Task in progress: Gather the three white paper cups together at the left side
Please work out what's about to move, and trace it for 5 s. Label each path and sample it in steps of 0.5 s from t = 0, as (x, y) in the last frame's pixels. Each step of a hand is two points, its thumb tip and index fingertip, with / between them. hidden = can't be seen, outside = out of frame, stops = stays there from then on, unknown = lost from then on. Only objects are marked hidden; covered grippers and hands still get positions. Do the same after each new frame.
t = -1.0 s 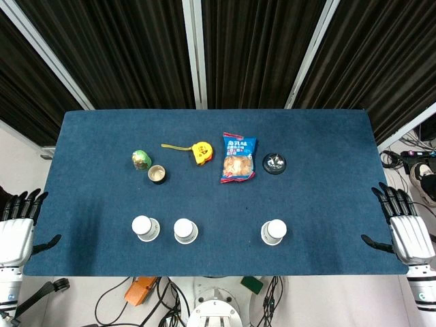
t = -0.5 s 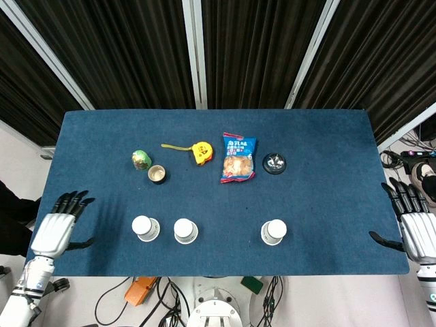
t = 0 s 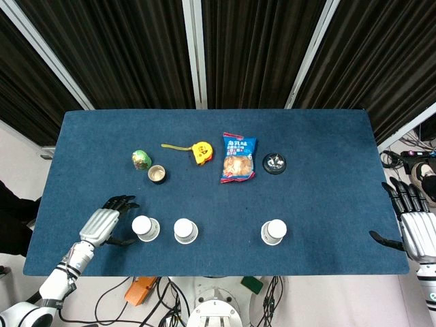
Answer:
white paper cup: (146, 228) (146, 228) (148, 230) (159, 230) stops
white paper cup: (273, 232) (273, 232) (273, 232) (273, 232) (273, 232) (273, 232) (273, 232) (272, 232) (231, 219) (181, 224) (167, 226)
left robot hand: (136, 240)/(139, 206) (144, 240)/(145, 213) (148, 238)/(144, 214) (159, 239)/(157, 214) (161, 240)/(162, 214) (136, 234)/(133, 196) (119, 230)/(113, 193) (114, 230)/(108, 193) (103, 232)/(94, 196) (100, 234)/(90, 197) (98, 234)/(89, 198)
right robot hand: (370, 232)/(383, 183) (368, 232)/(379, 183) (367, 232)/(379, 183) (369, 233)/(381, 184) (360, 236)/(367, 187) (314, 247)/(300, 200) (285, 245)/(268, 213) (280, 240)/(268, 217) (241, 227)/(226, 204) (190, 230)/(172, 208) (174, 231)/(151, 209)

